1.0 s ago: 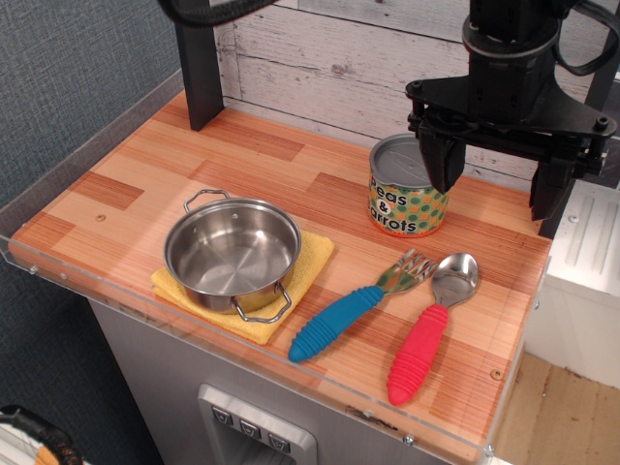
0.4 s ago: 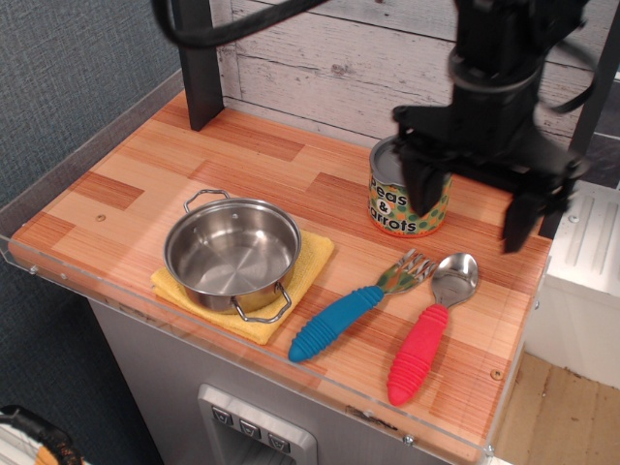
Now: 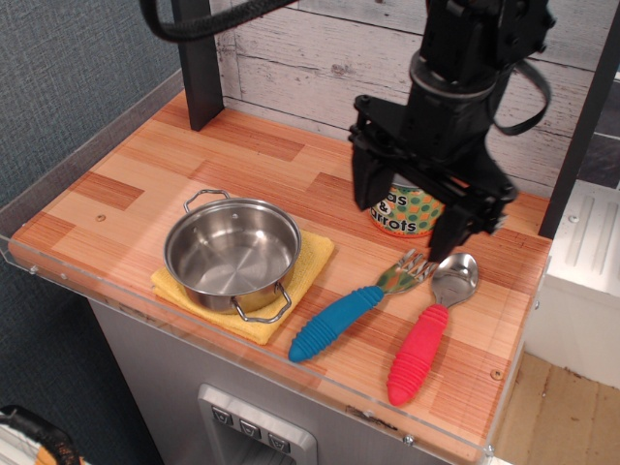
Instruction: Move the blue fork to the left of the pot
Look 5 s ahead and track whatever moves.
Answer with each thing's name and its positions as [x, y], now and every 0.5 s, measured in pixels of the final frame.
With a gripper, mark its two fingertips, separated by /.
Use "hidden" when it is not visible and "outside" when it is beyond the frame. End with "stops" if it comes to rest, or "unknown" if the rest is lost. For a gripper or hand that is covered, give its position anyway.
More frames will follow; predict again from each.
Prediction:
blue-handled fork: [360, 303] [360, 303] [360, 303] [360, 303] [360, 305] [356, 306] [347, 297] [351, 284] [290, 268] [211, 236] [163, 189]
black robot gripper: [364, 208]/[436, 262] [318, 238]/[374, 293] [312, 264]/[359, 322] [325, 282]/[367, 338] [332, 298]/[362, 339] [333, 306]/[355, 332] [324, 299]/[352, 322] [329, 286]/[361, 308] [273, 269]/[305, 287] [190, 238]/[223, 253] [139, 191]/[169, 206]

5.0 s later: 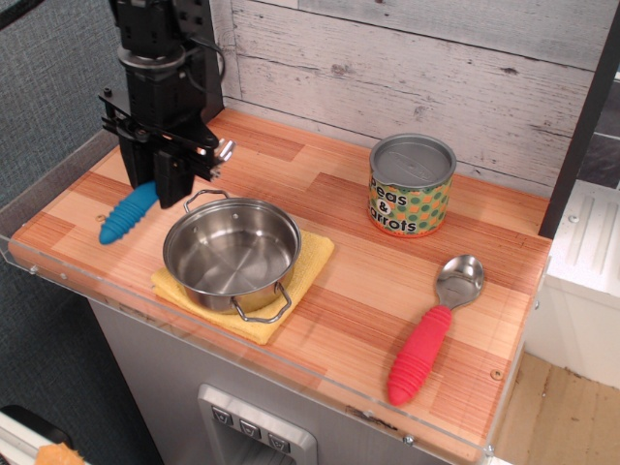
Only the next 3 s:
blue-handled fork: [163, 189] [141, 193] [136, 203] [136, 214] [136, 221] stops
black robot gripper: [139, 191]/[169, 206] [119, 196]/[142, 212] [110, 203]/[139, 222] [105, 211]/[142, 232] [101, 206]/[148, 228] [99, 183]/[156, 202] [98, 160]/[165, 175]

